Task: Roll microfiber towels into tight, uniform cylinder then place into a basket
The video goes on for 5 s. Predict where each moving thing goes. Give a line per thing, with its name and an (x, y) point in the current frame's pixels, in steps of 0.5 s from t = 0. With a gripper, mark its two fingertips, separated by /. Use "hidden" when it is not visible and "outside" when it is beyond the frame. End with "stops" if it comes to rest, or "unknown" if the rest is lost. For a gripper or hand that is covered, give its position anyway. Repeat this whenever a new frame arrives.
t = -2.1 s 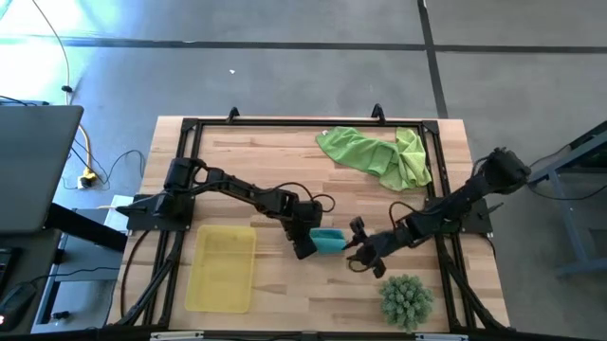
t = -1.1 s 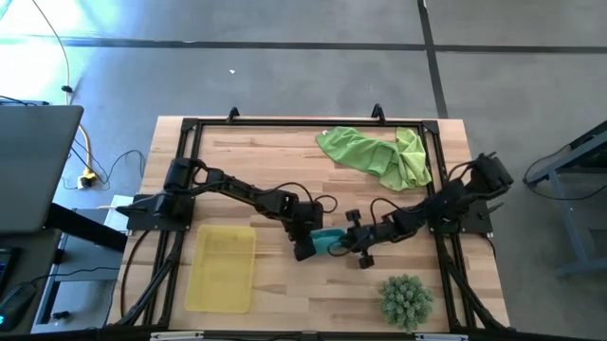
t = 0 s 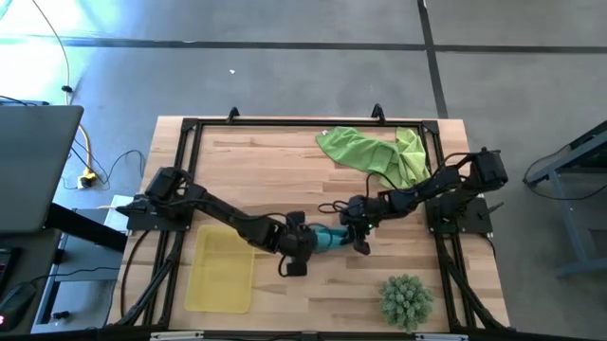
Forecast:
robot's left gripper: (312, 238)/(312, 250) (313, 234)/(313, 245) (311, 249)/(312, 253) (315, 246)/(317, 248) (318, 252)/(319, 254) (314, 254)/(315, 258) (318, 258)/(317, 263) (333, 242)/(333, 249) (339, 244)/(339, 255) (335, 236)/(335, 247) (333, 243)/(333, 247)

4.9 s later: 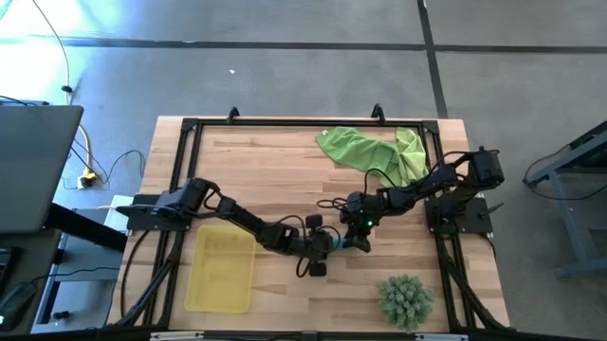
teal microfiber towel: (334, 244) (317, 248) (301, 252) (278, 262) (245, 279) (227, 291) (231, 296) (236, 300) stops
robot's left gripper: (333, 242)/(334, 248) (332, 247)/(332, 248) (321, 242)/(321, 243) (256, 270)/(256, 271) (222, 286)/(222, 287) (226, 291)/(226, 293) (232, 293)/(231, 295) (237, 298)/(236, 301) (235, 300)/(236, 308) (229, 297)/(230, 311) (245, 267)/(247, 282)
robot's right gripper: (344, 247)/(344, 243) (350, 242)/(349, 237) (365, 224)/(364, 217) (366, 214)/(365, 205) (365, 218)/(365, 209) (367, 223)/(366, 214) stops

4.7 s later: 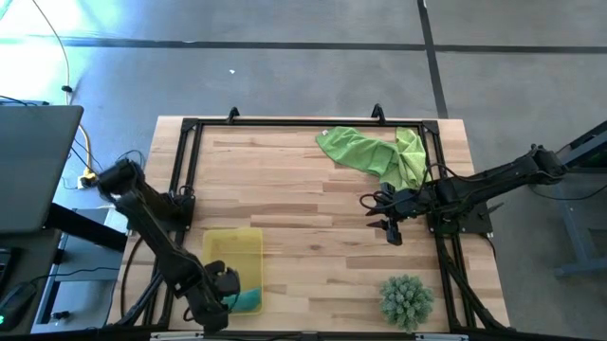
green microfiber towel: (358, 152) (358, 152) (358, 152) (358, 152) (358, 152) (358, 152) (357, 152) (357, 152) (353, 152) (346, 168) (338, 195)
robot's left gripper: (230, 297)/(231, 312) (268, 234)/(273, 249) (305, 197)/(313, 208) (324, 181)/(331, 192) (323, 173)/(331, 182) (331, 210)/(334, 222) (332, 210)/(335, 225) (331, 209)/(334, 224) (331, 209)/(334, 224) (330, 206)/(334, 221) (325, 207)/(328, 221)
robot's right gripper: (367, 225)/(366, 216) (367, 225)/(366, 216) (367, 225)/(366, 216) (367, 224)/(366, 215) (352, 212)/(351, 202) (360, 171)/(366, 165) (367, 177)/(372, 171) (373, 174)/(378, 170) (371, 173)/(371, 173) (361, 178)/(361, 178) (361, 212)/(361, 212)

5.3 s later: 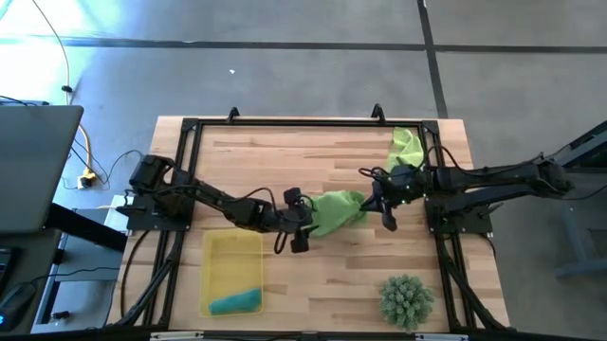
robot's left gripper: (317, 212)/(319, 226) (303, 227)/(302, 240) (298, 227)/(297, 235) (296, 232)/(296, 232) (299, 235)/(299, 235) (300, 226)/(300, 226) (301, 223)/(301, 223) (301, 223)/(301, 223) (300, 203)/(300, 204) (278, 148)/(278, 148) (295, 218)/(295, 218)
robot's right gripper: (360, 208)/(360, 208) (360, 209)/(360, 209) (360, 210)/(360, 210) (359, 209)/(359, 206) (362, 212)/(359, 202) (361, 218)/(359, 209) (352, 225)/(350, 216) (351, 220)/(351, 219) (361, 176)/(361, 175) (381, 131)/(381, 131) (367, 185)/(367, 185)

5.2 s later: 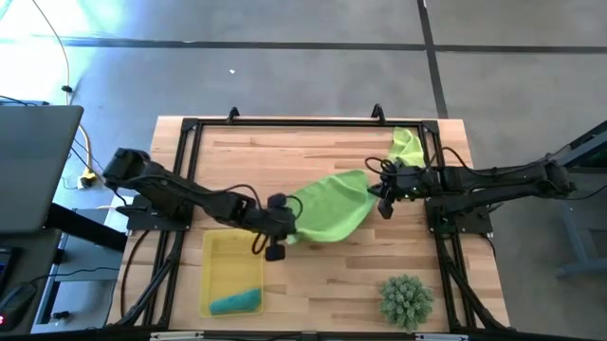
green microfiber towel: (329, 208) (326, 216) (331, 219) (330, 219) (330, 219) (329, 221) (328, 222) (327, 224) (325, 225) stops
robot's left gripper: (297, 233)/(297, 233) (295, 257)/(295, 257) (292, 264)/(292, 264) (284, 261)/(284, 261) (285, 261)/(285, 261) (285, 261)/(285, 261) (280, 273)/(281, 279) (293, 267)/(292, 274) (299, 266)/(298, 274) (292, 270)/(291, 278) (290, 269)/(290, 274)
robot's right gripper: (367, 190)/(367, 190) (373, 205)/(374, 198) (375, 219)/(372, 212) (383, 242)/(380, 236) (388, 251)/(384, 244) (386, 248)/(383, 242) (385, 245)/(385, 245) (387, 252)/(387, 252) (384, 244)/(384, 244) (382, 239)/(382, 239) (377, 238)/(377, 238)

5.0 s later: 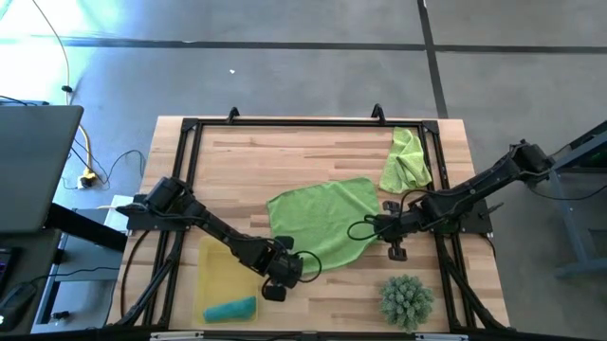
green microfiber towel: (322, 224) (321, 224) (320, 220) (320, 213) (321, 208) stops
robot's left gripper: (290, 269)/(290, 274) (293, 277)/(293, 277) (286, 244)/(286, 244) (284, 218)/(284, 218) (281, 200)/(281, 200) (281, 195)/(281, 195) (285, 195)/(285, 195) (282, 195)/(282, 195) (279, 199)/(280, 199) (277, 194)/(279, 199) (287, 217)/(288, 224)
robot's right gripper: (377, 238)/(377, 238) (378, 241)/(378, 241) (367, 213)/(367, 213) (363, 195)/(363, 195) (365, 181)/(365, 180) (364, 180)/(364, 179) (366, 182)/(368, 175) (365, 196)/(368, 189) (365, 196)/(367, 189) (365, 196)/(367, 189) (369, 203)/(372, 197)

